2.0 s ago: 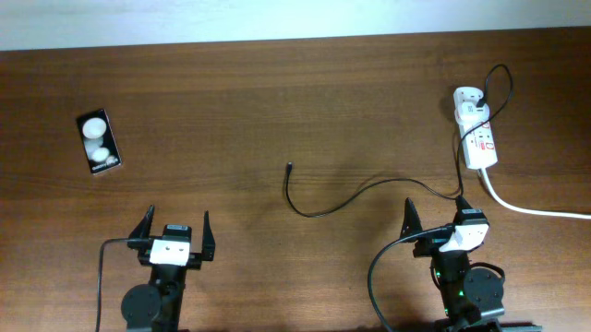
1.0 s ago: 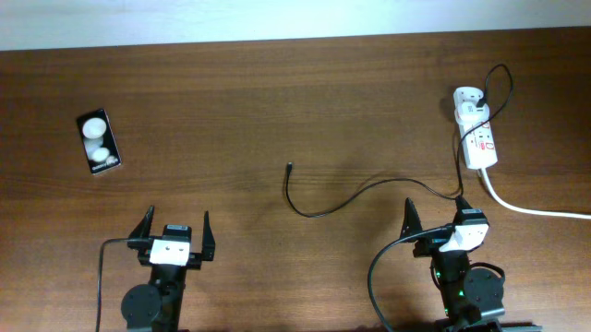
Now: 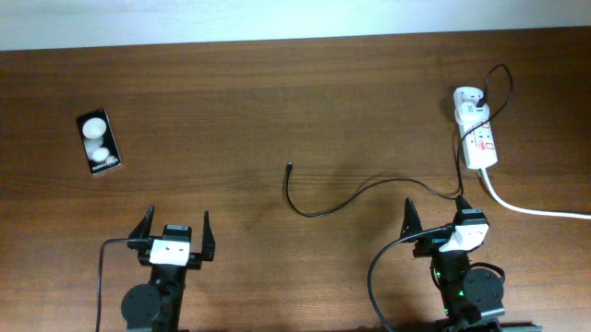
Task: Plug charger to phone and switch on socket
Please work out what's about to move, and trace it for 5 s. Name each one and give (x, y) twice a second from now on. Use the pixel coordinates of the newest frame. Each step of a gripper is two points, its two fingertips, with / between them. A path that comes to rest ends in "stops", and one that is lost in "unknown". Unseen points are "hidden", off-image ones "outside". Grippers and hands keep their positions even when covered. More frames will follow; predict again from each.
black flip phone: (99, 142) (99, 142) (99, 142) hidden (99, 142) (99, 142) (100, 143) (103, 145) (127, 146) (182, 144) (216, 146)
robot's left gripper: (153, 208)/(204, 212) (146, 200)/(199, 205) (137, 148)/(193, 158) (174, 125)/(217, 133) (77, 117)/(120, 97) (73, 153)/(112, 136) (81, 150)/(119, 135) (86, 145)/(114, 134) (102, 155)/(128, 143) (155, 142)/(183, 137) (216, 146)/(246, 147)

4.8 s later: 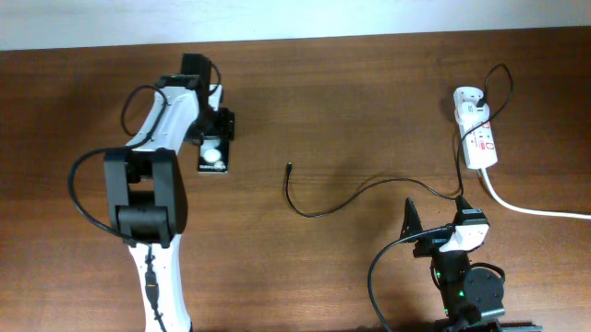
black flip phone: (214, 143) (220, 150) (225, 157) (227, 160) (227, 160) (227, 160) (230, 163) (226, 144) (225, 113) (238, 130) (252, 144)
robot's left gripper: (203, 139)/(231, 139) (215, 153)/(249, 154) (214, 155)/(246, 157) (216, 155)/(244, 156) (216, 155)/(244, 156) (216, 154)/(244, 156) (217, 157)/(245, 158) (214, 134)/(243, 135) (211, 100)/(243, 99) (221, 91)/(253, 88) (241, 130)/(269, 123)

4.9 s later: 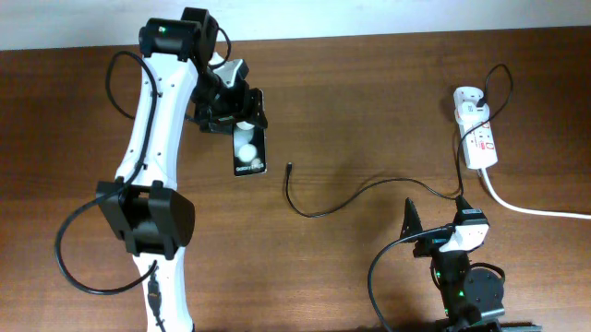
black flip phone: (248, 144) (265, 145) (277, 148) (283, 148) (275, 130) (266, 114) (268, 109) (258, 104) (245, 100) (234, 97) (244, 105)
robot's left gripper: (235, 131)/(265, 124) (264, 126)/(287, 113) (267, 139)/(289, 124) (270, 144)/(291, 125) (262, 130)/(274, 99) (259, 123)/(266, 89) (261, 120)/(267, 84) (263, 117)/(267, 80) (243, 113)/(245, 77) (230, 111)/(230, 74) (232, 114)/(233, 78)

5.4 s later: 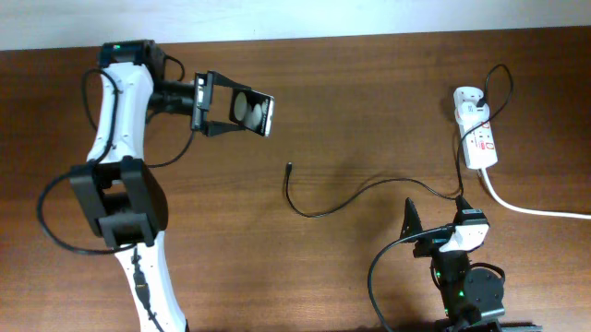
black flip phone: (251, 112) (273, 127) (283, 116) (284, 111) (280, 125) (268, 150) (253, 161) (253, 161) (255, 160) stops
robot's left gripper: (246, 124)/(250, 89) (266, 138)/(275, 106) (280, 126)/(283, 92) (281, 123)/(282, 87) (276, 139)/(283, 105) (257, 160)/(273, 133) (239, 167)/(260, 144) (238, 166)/(259, 144) (241, 165)/(261, 142) stops
robot's right gripper: (409, 199)/(456, 197) (409, 199)/(456, 197) (409, 199)/(456, 197) (409, 199)/(456, 197) (409, 199)/(456, 197) (409, 199)/(456, 197) (391, 207)/(432, 198) (369, 190)/(402, 178) (343, 146)/(367, 151) (314, 145)/(340, 153) (290, 143)/(314, 155)

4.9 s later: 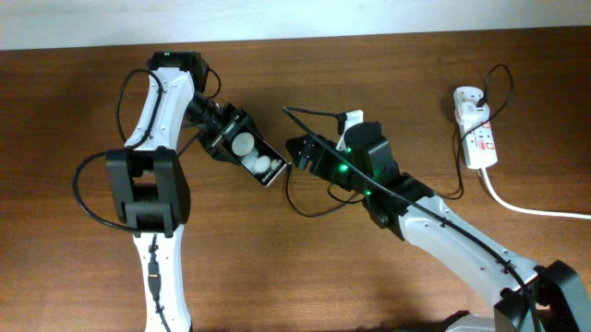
black flip phone: (256, 158) (266, 152) (274, 156) (281, 160) (281, 160) (281, 160) (282, 161) (320, 154) (353, 155) (350, 150) (338, 128)
robot's left gripper: (242, 162)/(262, 139) (255, 159)/(272, 132) (264, 163)/(282, 136) (272, 166)/(290, 139) (272, 165)/(290, 139) (272, 165)/(290, 139) (278, 157)/(286, 145) (273, 154)/(287, 140) (258, 144)/(277, 135) (273, 120)/(290, 114) (293, 126)/(299, 118)
robot's right gripper: (290, 143)/(314, 154) (284, 151)/(309, 162) (284, 150)/(308, 160) (283, 158)/(303, 166) (289, 160)/(298, 163) (290, 160)/(295, 161) (292, 161)/(292, 161) (321, 156)/(322, 156) (374, 159)/(374, 159) (365, 152)/(366, 152) (351, 130)/(351, 130)

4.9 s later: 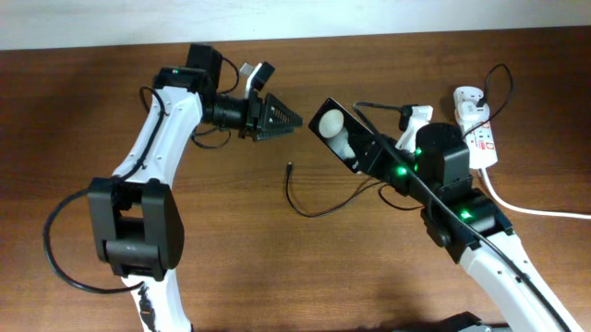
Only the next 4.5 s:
black flip phone: (341, 136) (329, 98) (322, 99) (314, 99) (313, 99) (312, 96) (310, 98) (271, 108) (228, 121) (191, 124)
robot's left gripper: (293, 127)/(300, 120) (294, 110)/(300, 100) (293, 100)/(300, 85) (300, 96)/(306, 81) (302, 93)/(305, 85) (310, 93)/(311, 90) (311, 93)/(311, 91) (291, 95)/(291, 94) (227, 122)/(228, 121) (180, 120)/(180, 120)
robot's right gripper: (353, 138)/(353, 138) (340, 105)/(340, 105) (326, 105)/(327, 105) (317, 109)/(317, 110) (316, 107)/(316, 107) (317, 104)/(317, 104) (317, 100)/(316, 108) (310, 108)/(318, 144) (318, 193)/(355, 204) (304, 181)/(335, 180)

